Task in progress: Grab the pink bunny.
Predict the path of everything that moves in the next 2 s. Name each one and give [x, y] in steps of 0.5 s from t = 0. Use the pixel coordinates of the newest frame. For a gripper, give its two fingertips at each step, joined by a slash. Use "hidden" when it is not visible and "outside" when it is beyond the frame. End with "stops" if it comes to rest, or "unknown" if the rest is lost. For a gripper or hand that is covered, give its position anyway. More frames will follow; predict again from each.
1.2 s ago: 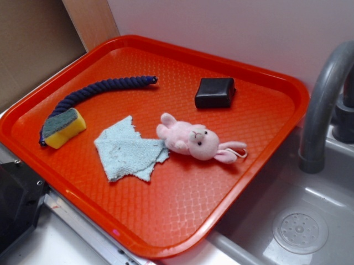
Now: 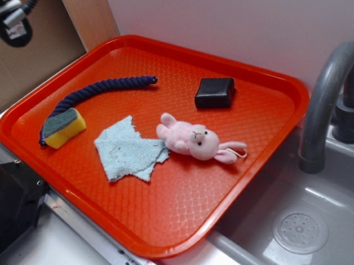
robot's right gripper: [7, 17]/[29, 32] [99, 36]/[95, 68] [174, 71]/[154, 109] [193, 111]/[180, 146] [201, 131]/[187, 166]

